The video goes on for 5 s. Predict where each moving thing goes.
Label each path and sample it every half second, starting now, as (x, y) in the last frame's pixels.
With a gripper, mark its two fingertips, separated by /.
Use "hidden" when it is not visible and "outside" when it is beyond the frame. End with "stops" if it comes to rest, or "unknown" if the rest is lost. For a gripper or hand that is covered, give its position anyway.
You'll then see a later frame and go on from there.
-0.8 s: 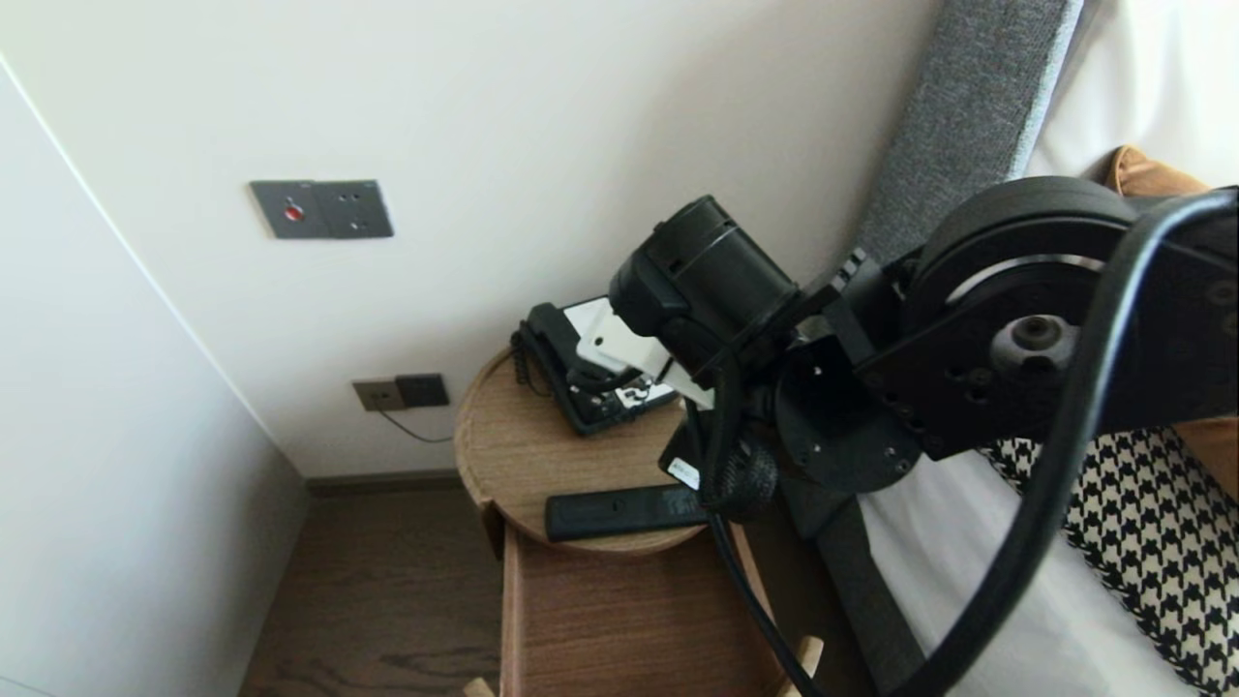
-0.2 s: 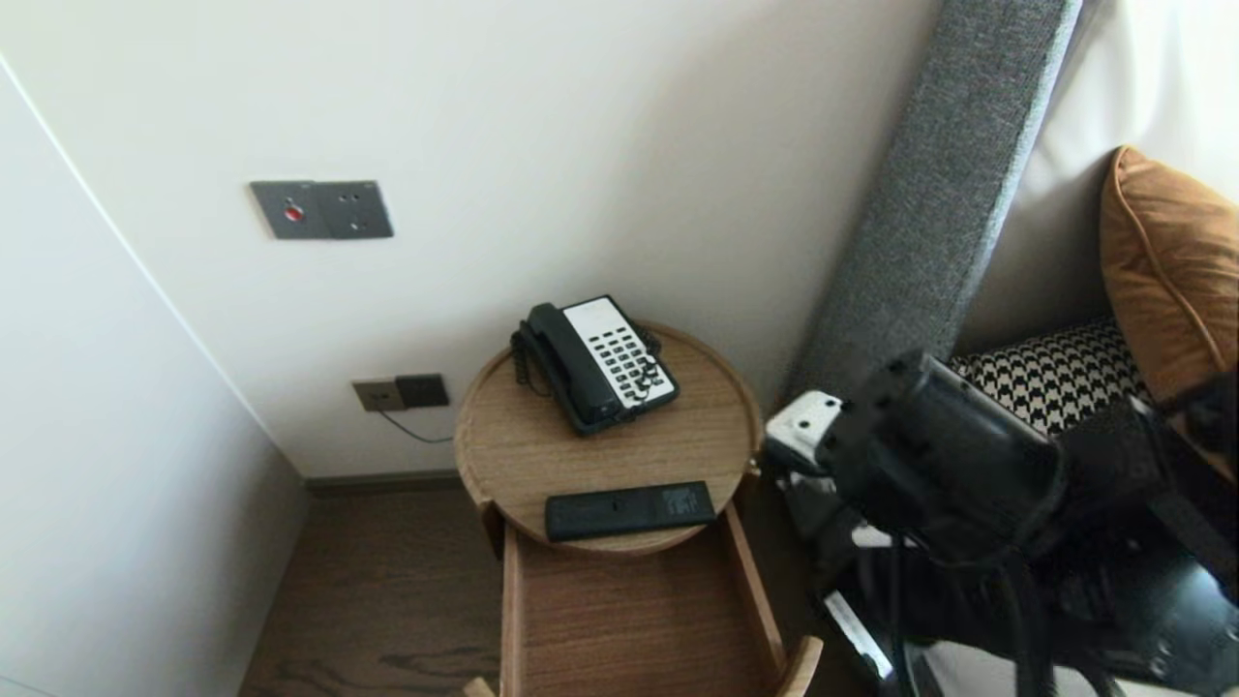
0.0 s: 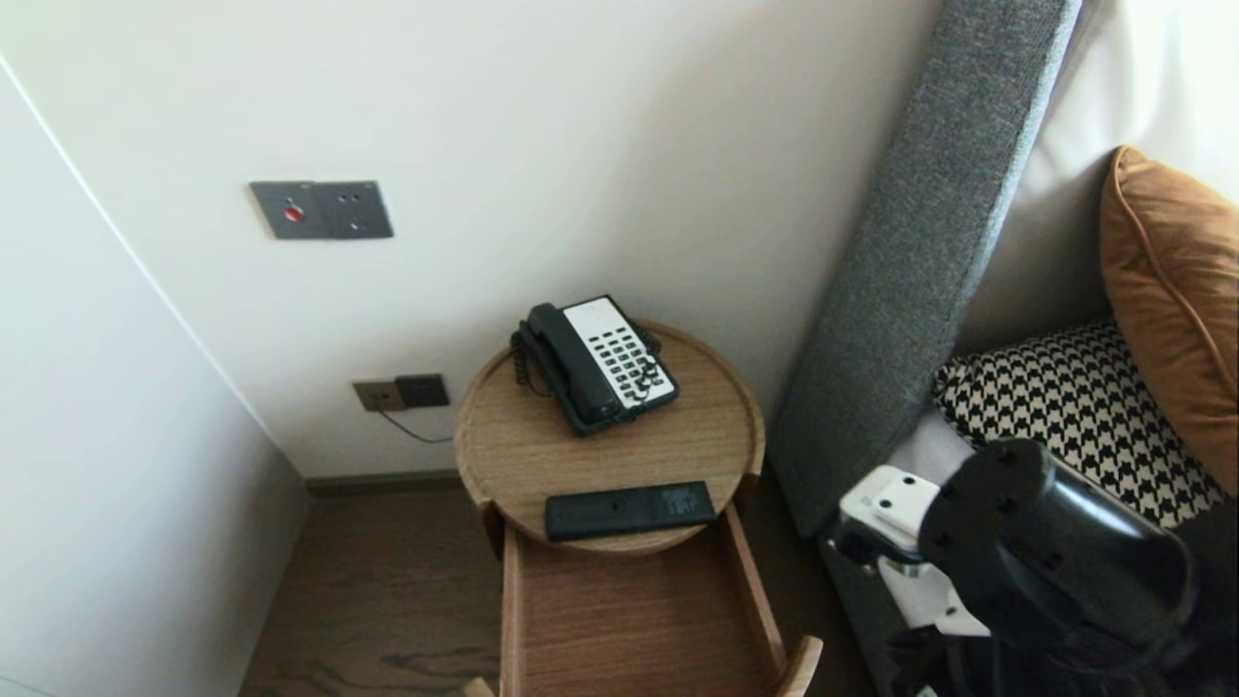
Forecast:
wooden nightstand drawer: (635, 631) (635, 631) (635, 631) (634, 630) (631, 620) (625, 587) (620, 553) (615, 525) (613, 504) (611, 494) (610, 491)
robot's right gripper: (891, 636)/(895, 633) outside outside outside outside (748, 680)/(751, 679) (733, 637)/(736, 636) (716, 595)/(719, 594) (709, 576)/(711, 575) (700, 562)/(702, 561) (698, 561)/(700, 560)

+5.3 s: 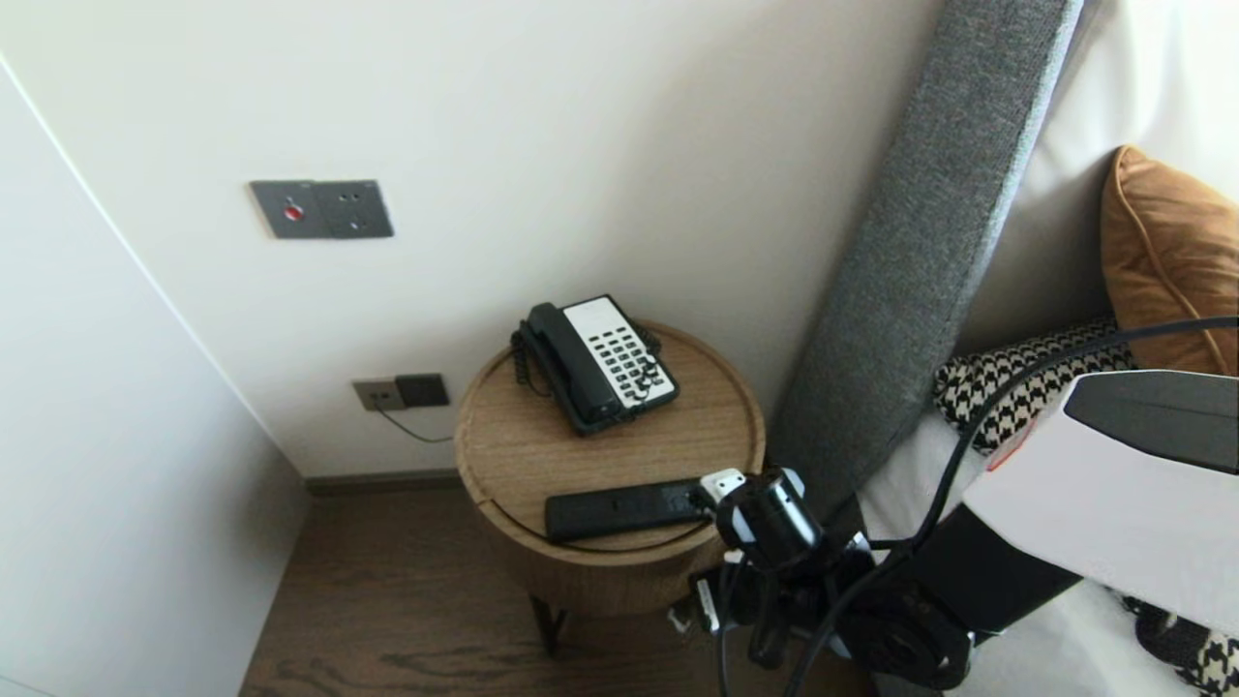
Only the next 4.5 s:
robot's right gripper: (710, 572)/(713, 571) (774, 570)/(777, 569) (984, 535)/(988, 535) outside outside outside outside outside outside outside

